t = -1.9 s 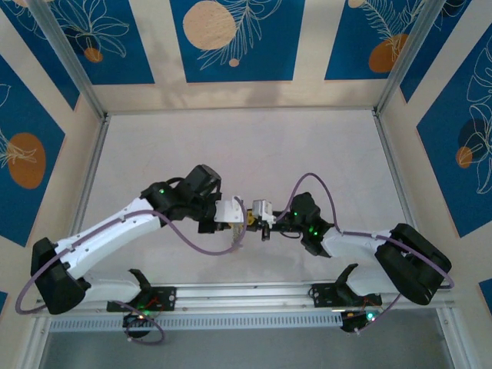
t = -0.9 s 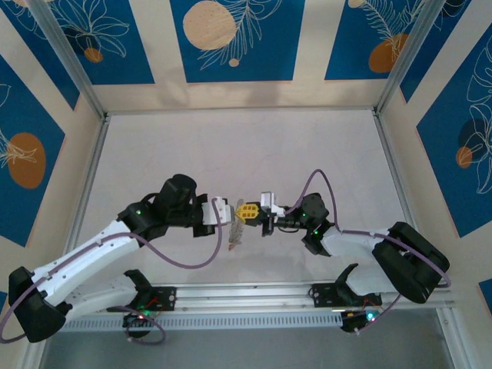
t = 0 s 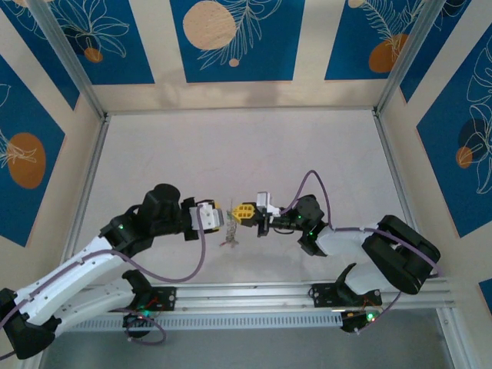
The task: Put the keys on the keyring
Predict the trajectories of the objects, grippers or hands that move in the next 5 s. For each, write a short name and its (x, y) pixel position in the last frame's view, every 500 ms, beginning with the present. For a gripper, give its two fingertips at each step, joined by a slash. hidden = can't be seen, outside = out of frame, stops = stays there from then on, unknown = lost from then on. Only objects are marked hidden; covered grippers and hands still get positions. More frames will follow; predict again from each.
key with purple tag: (234, 244) (233, 245) (230, 243) (228, 243) (226, 248) (226, 249) (231, 246) (229, 243) (225, 244) (221, 244) (226, 241)
robot's left gripper: (219, 209)/(221, 220) (225, 212)/(227, 223) (227, 218)/(227, 218) (222, 216)/(222, 216) (221, 221)/(221, 221) (223, 221)/(223, 221) (220, 217)/(220, 222) (222, 216)/(222, 216) (218, 213)/(218, 213) stops
robot's right gripper: (232, 212)/(232, 211) (230, 215)/(230, 214) (230, 217)/(230, 216) (231, 220)/(232, 212) (228, 223)/(228, 215) (227, 223)/(227, 219) (225, 219)/(225, 218) (226, 214)/(226, 214) (226, 216)/(226, 214) stops

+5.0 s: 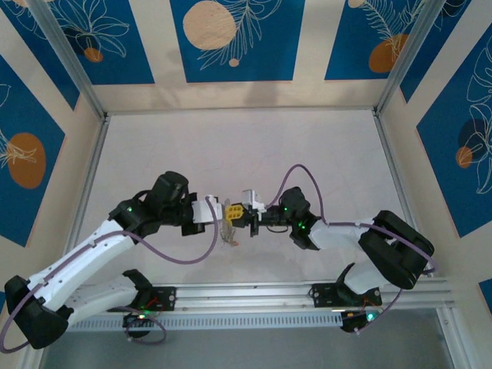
key with red tag: (234, 243) (225, 242) (228, 244) (238, 249) (225, 249) (219, 249) (218, 247) (221, 246) (228, 246) (233, 247) (225, 251)
robot's left gripper: (216, 215)/(216, 215) (224, 217)/(224, 218) (216, 211)/(217, 221) (221, 215)/(222, 225) (224, 220)/(224, 221) (224, 221)/(224, 221) (219, 215)/(219, 215) (219, 218)/(219, 218) (219, 218)/(219, 218) (218, 219)/(218, 221) (222, 219)/(222, 221)

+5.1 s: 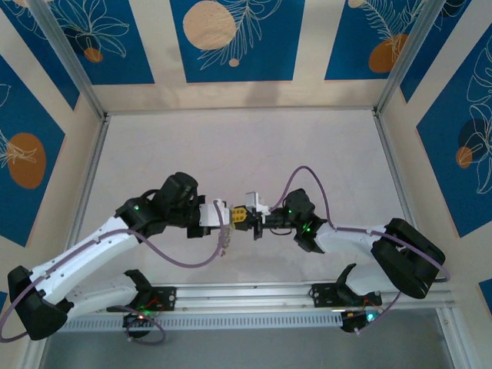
metal plate keyring: (227, 227) (228, 225) (231, 228) (234, 231) (240, 228) (234, 234) (238, 230) (231, 233) (225, 221) (239, 206) (275, 218)
key with green tag: (230, 219) (229, 219) (229, 221) (230, 224) (230, 227) (233, 230) (233, 227) hidden hidden hidden hidden
key with red tag: (223, 252) (224, 251) (228, 253) (233, 254) (240, 251) (232, 260) (233, 251) (233, 254) (220, 244) (229, 223) (265, 241)
key with purple tag: (224, 246) (222, 247) (227, 249) (232, 252) (238, 251) (232, 254) (233, 248) (227, 250) (215, 241) (228, 219) (264, 233)
robot's left gripper: (223, 219)/(223, 220) (223, 215)/(224, 224) (225, 220)/(227, 230) (229, 219)/(231, 231) (234, 228)/(234, 232) (233, 228)/(233, 229) (230, 224)/(230, 224) (224, 218)/(224, 219) (220, 204)/(219, 205) (237, 189)/(236, 189) (263, 197)/(262, 198)
robot's right gripper: (226, 217)/(226, 217) (227, 216)/(227, 215) (230, 217)/(230, 216) (231, 222)/(231, 221) (231, 224)/(230, 224) (235, 227)/(235, 226) (234, 225)/(234, 224) (239, 226)/(240, 216) (255, 211)/(260, 198) (280, 200)/(301, 179) (299, 190)/(325, 177)

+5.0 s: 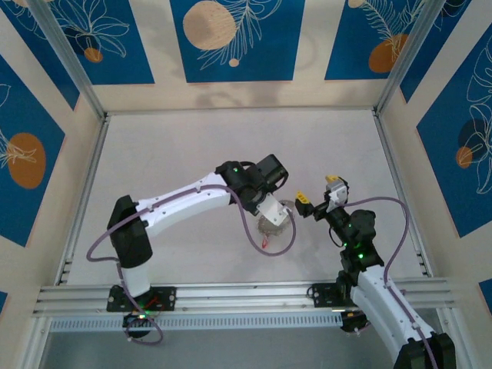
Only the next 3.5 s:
metal plate keyring: (275, 218) (270, 211) (262, 208) (258, 207) stops
key with red tag: (265, 241) (255, 224) (253, 228) stops
key with purple tag: (264, 233) (252, 216) (244, 219) (238, 221) stops
robot's left gripper: (263, 197)/(262, 198) (251, 190)/(251, 191) (232, 197)/(232, 197) (227, 193)/(226, 198) (199, 173)/(201, 177) (171, 164)/(194, 179) (155, 181)/(181, 189) (151, 177)/(177, 180)
robot's right gripper: (299, 190)/(326, 177) (301, 192)/(327, 179) (301, 193)/(328, 180) (301, 194)/(327, 182) (300, 195)/(326, 183) (303, 193)/(329, 183) (305, 190)/(331, 184) (309, 174)/(334, 172)

